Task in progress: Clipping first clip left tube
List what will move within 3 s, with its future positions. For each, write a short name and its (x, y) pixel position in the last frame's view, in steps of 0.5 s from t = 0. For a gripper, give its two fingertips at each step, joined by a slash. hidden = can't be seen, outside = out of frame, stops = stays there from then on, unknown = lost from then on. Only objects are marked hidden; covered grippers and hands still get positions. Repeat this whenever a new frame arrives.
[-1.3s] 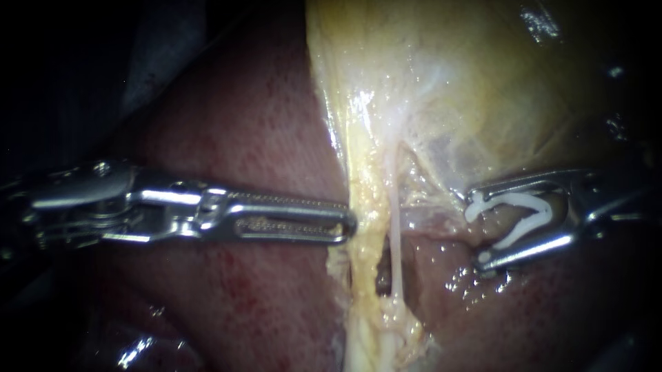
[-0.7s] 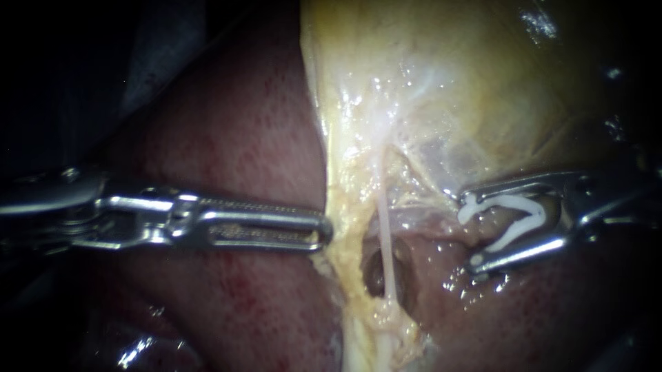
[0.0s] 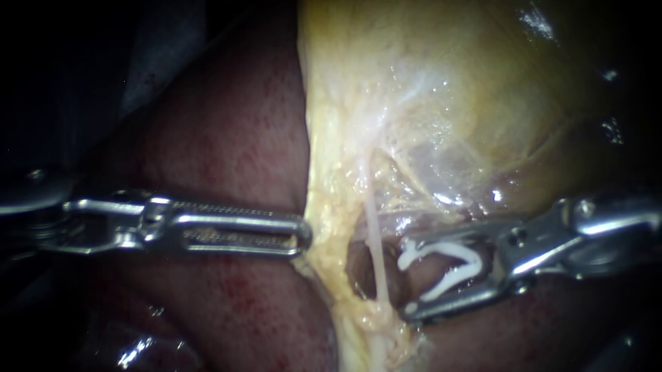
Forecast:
white surgical clip: (441, 273) (397, 301) (372, 301) (344, 314) (340, 316) (340, 308) (339, 299)
right gripper: (402, 245)/(404, 316) (364, 273)/(362, 340) (341, 276)/(336, 339) (311, 298)/(311, 350) (308, 300)/(307, 348) (307, 300)/(308, 332) (306, 300)/(308, 316)

